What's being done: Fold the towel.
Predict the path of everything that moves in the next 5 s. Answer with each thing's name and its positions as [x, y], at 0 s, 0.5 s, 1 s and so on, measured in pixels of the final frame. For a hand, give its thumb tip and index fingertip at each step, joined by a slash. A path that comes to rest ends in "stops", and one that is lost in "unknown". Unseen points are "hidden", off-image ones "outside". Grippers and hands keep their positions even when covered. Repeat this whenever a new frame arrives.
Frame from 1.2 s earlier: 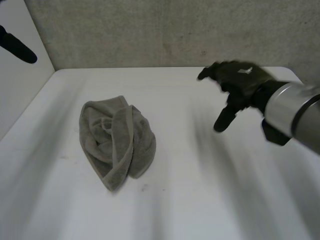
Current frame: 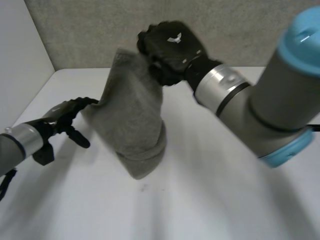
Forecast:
gray towel: [130, 113] [159, 110] [187, 106] [176, 117] [161, 136] [169, 140] [167, 140] [167, 139] [170, 111] [170, 100] [168, 115]
left robot hand: [88, 145]/[97, 101] [109, 132]/[117, 101] [130, 119]/[137, 101] [131, 136]/[137, 119] [138, 163]/[143, 146] [115, 140]/[126, 103] [106, 157]/[111, 127] [109, 127]/[112, 116] [102, 120]/[106, 109] [95, 121]/[99, 112] [88, 135]/[92, 127]
right robot hand: [150, 67]/[142, 52] [183, 50]/[182, 35] [216, 34]/[223, 19] [224, 70]/[226, 58] [228, 119]/[222, 110] [250, 132]/[243, 124] [250, 136]/[243, 127] [253, 127]/[246, 119] [252, 108]/[246, 100] [250, 110]/[243, 98] [248, 142]/[235, 124]

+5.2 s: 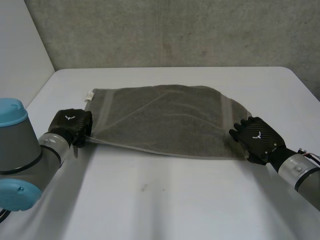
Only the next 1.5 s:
gray towel: [167, 121] [167, 127] [164, 149] [161, 149]
left robot hand: [86, 140]/[90, 133] [80, 150]/[85, 142] [61, 179]/[68, 170] [75, 158]/[82, 148]
right robot hand: [246, 155]/[232, 134] [254, 154]/[243, 139] [281, 165]/[273, 156] [273, 148]/[263, 137]

